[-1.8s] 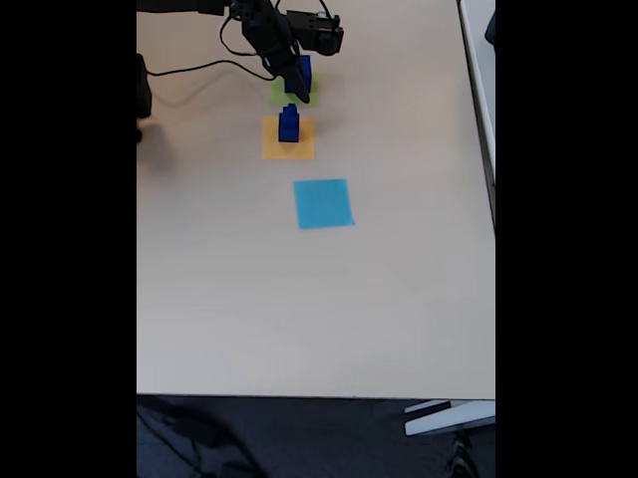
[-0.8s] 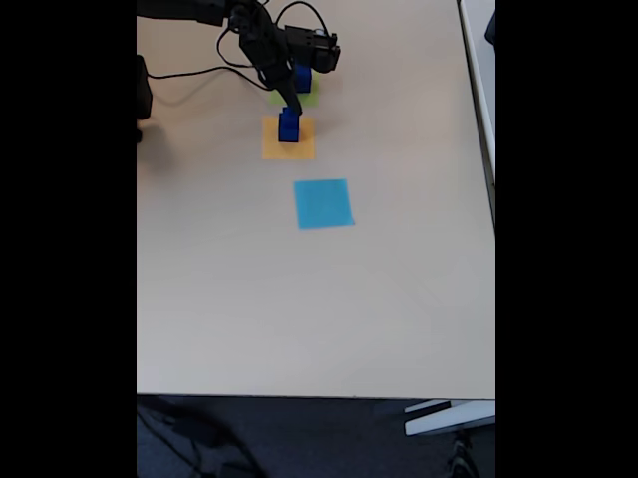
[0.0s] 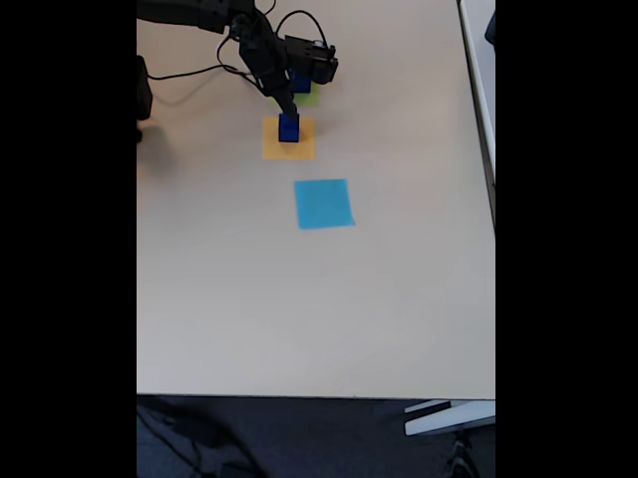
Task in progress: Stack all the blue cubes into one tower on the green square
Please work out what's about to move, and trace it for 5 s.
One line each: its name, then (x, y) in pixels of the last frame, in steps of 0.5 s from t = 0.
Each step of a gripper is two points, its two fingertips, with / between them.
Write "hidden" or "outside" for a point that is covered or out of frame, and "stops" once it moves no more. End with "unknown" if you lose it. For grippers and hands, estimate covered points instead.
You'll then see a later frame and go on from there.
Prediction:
tiny blue cube: hidden hidden (292, 108) (292, 108) (292, 108) (292, 108) hidden hidden hidden (305, 94) (300, 82)
gripper: (294, 103)/(296, 119) (293, 105)/(295, 120) (292, 108)/(293, 120) (291, 110)/(292, 120) (292, 110)/(293, 120) (292, 110)/(293, 121) (294, 108)/(295, 119) (294, 107)/(295, 116) (294, 107)/(294, 110) (295, 106)/(296, 108) (313, 71)/(313, 73)

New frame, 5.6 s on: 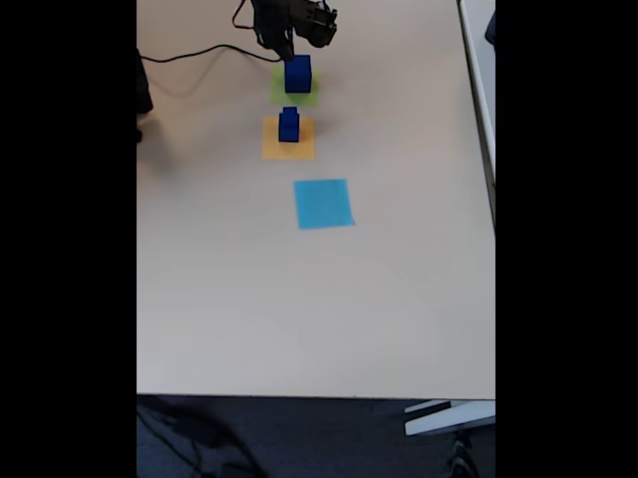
tiny blue cube: (290, 58) (296, 60) (301, 63) (301, 61) (300, 63) (303, 66) (303, 66) (303, 66) (303, 66) hidden hidden
gripper: (294, 57)/(294, 59) (302, 56)/(302, 58) (305, 61)/(306, 63) (305, 57)/(305, 60) (303, 61)/(303, 63) (303, 62)/(303, 76) (309, 49)/(311, 68) (319, 30)/(322, 54) (322, 53)/(329, 75) (298, 81)/(302, 103) (295, 97)/(299, 118)

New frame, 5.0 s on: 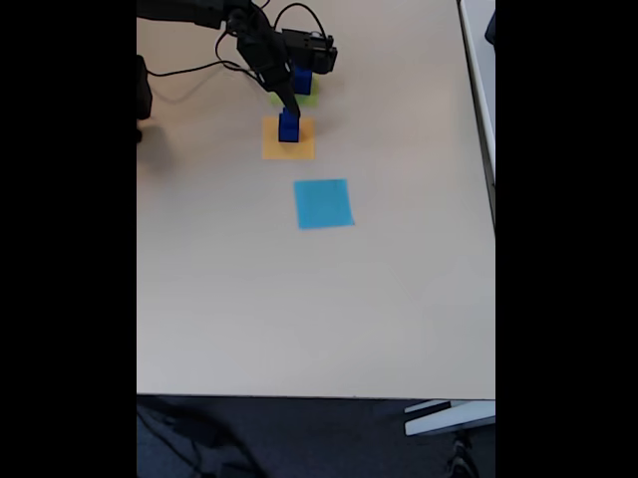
small blue cube: (290, 116) (290, 116) (290, 116) (290, 116) (289, 114) (289, 111) (292, 108) (299, 104) (304, 108) (307, 139) (312, 167)
gripper: (295, 97)/(299, 118) (293, 103)/(298, 124) (292, 103)/(296, 124) (289, 106)/(293, 127) (289, 107)/(292, 123) (288, 108)/(290, 118) (289, 108)/(290, 116) (298, 92)/(300, 100) (302, 103)/(305, 110) (303, 138)/(305, 146) (312, 164)/(315, 172)

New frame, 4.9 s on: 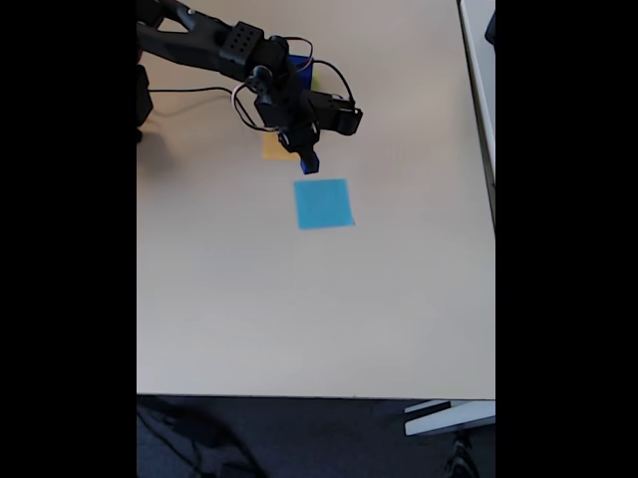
small blue cube: (310, 164) (319, 177) (326, 188) (324, 192) (322, 197) stops
gripper: (310, 159)/(312, 167) (324, 178)/(327, 185) (327, 183)/(329, 191) (320, 193)/(322, 201) (321, 193)/(323, 208) (332, 176)/(338, 196) (324, 111)/(328, 132) (307, 49)/(308, 70) (302, 31)/(303, 51) (309, 40)/(310, 59) (314, 49)/(316, 66)

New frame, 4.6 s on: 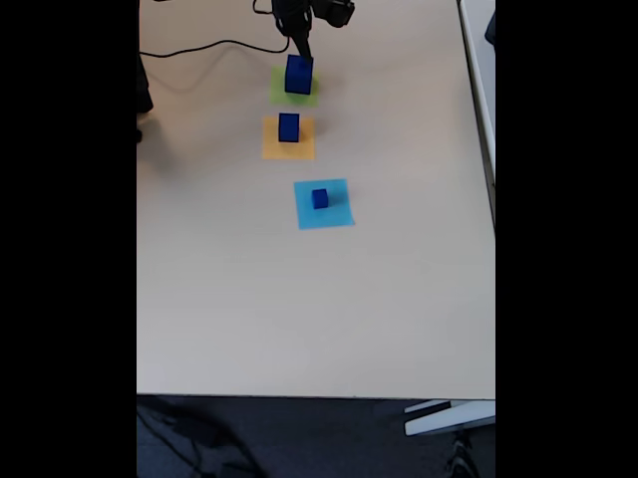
gripper: (310, 42)/(311, 60) (312, 50)/(314, 66) (305, 56)/(307, 71) (305, 56)/(306, 70) (305, 57)/(307, 68) (306, 59)/(307, 67) (305, 59)/(306, 61) (322, 61)/(323, 63) (339, 76)/(340, 78) (332, 130)/(332, 132) (331, 167)/(332, 169)

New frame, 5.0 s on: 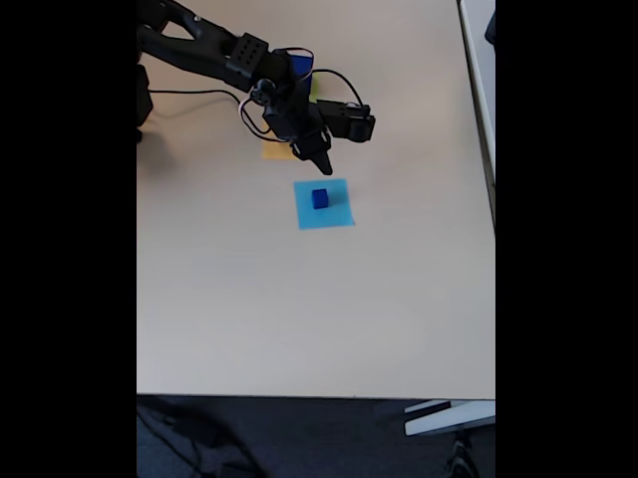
gripper: (331, 167)/(332, 169) (330, 179)/(331, 181) (325, 190)/(326, 193) (328, 187)/(328, 189) (328, 186)/(329, 188) (322, 188)/(323, 190) (327, 187)/(327, 190) stops

